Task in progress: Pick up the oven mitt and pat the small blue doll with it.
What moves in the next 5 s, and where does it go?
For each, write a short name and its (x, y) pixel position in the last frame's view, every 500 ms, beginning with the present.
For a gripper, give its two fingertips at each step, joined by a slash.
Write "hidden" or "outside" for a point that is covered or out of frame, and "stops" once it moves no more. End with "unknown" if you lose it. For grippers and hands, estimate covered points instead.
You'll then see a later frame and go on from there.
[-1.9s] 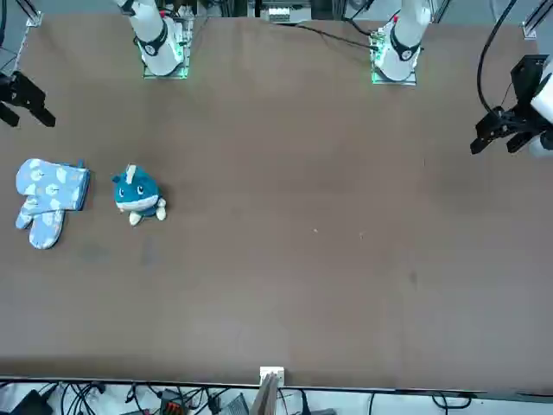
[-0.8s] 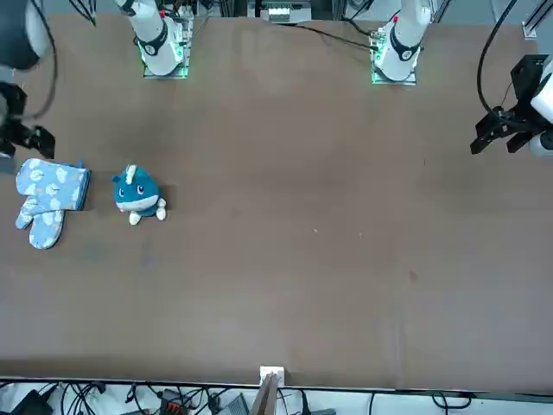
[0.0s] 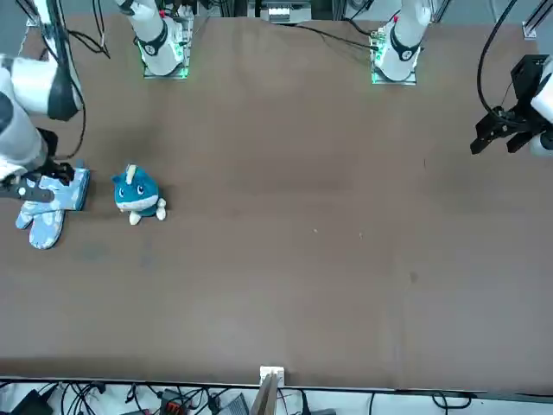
left gripper: (69, 182)/(39, 181) (82, 190)/(56, 188) (88, 193)/(66, 190) (90, 193)/(69, 190) (91, 192)/(71, 190) (92, 191)/(73, 190) (92, 190)/(75, 189) (93, 190)/(76, 189) (93, 190)/(76, 189) (92, 190)/(78, 189) (87, 190)/(83, 189)

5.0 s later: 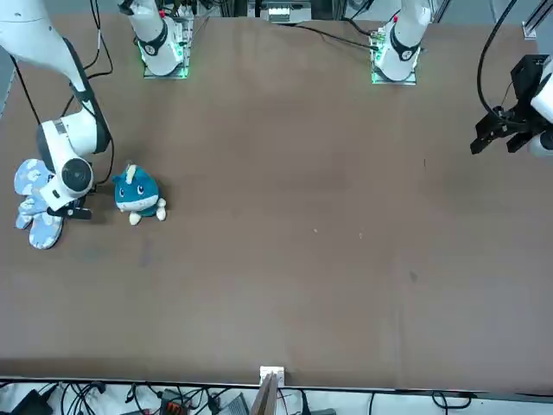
blue patterned oven mitt: (52, 185) (51, 186) (50, 187) (47, 185) (53, 179) (68, 164) (79, 158) (84, 168) (90, 178) (86, 201) (79, 201)
left gripper: (87, 190)/(83, 189) (86, 191)/(82, 191) (84, 192)/(80, 192) (71, 184)/(67, 184) (57, 170)/(53, 169) (54, 153)/(52, 149) (62, 149)/(60, 146) (69, 158)/(66, 158) (75, 167)/(72, 169) (72, 187)/(68, 190) (63, 187)/(60, 191)

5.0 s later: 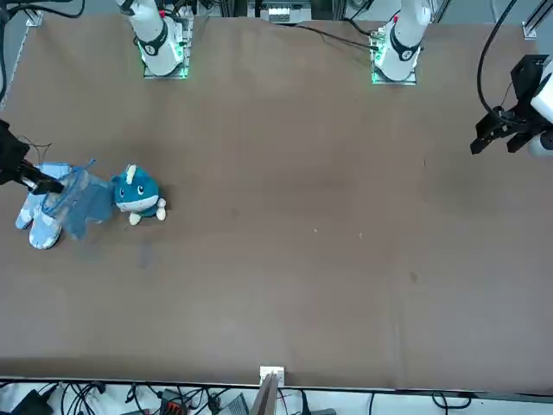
blue patterned oven mitt: (79, 201) (76, 177) (88, 178) (89, 184) (82, 196) (73, 188) (87, 171) (98, 181) (92, 195) (62, 192) (32, 188)
left gripper: (63, 187)/(60, 191) (61, 167)/(58, 171) (71, 167)/(68, 172) (72, 172)/(69, 177) (64, 182)/(61, 186) (60, 176)/(56, 180) (70, 161)/(67, 165) (84, 174)/(80, 178) (77, 188)/(73, 193) outside outside

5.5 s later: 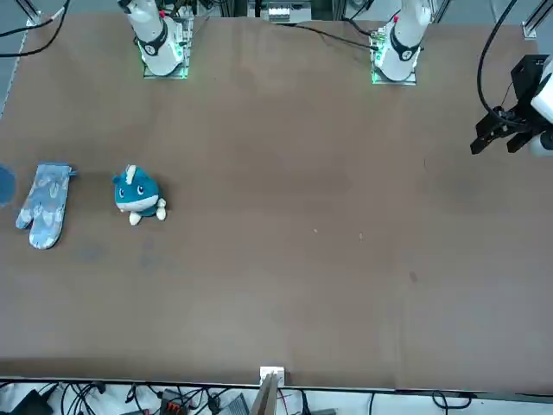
blue patterned oven mitt: (2, 185) (1, 177) (10, 186) (24, 189) (34, 191) (39, 191) (43, 190) stops
left gripper: outside outside outside (39, 179)/(35, 181) (45, 182)/(42, 183) (59, 184)/(55, 186) (73, 184)/(69, 186) (84, 191)/(65, 189) (82, 191)/(52, 188) (69, 172)/(34, 173) (66, 152)/(31, 153)

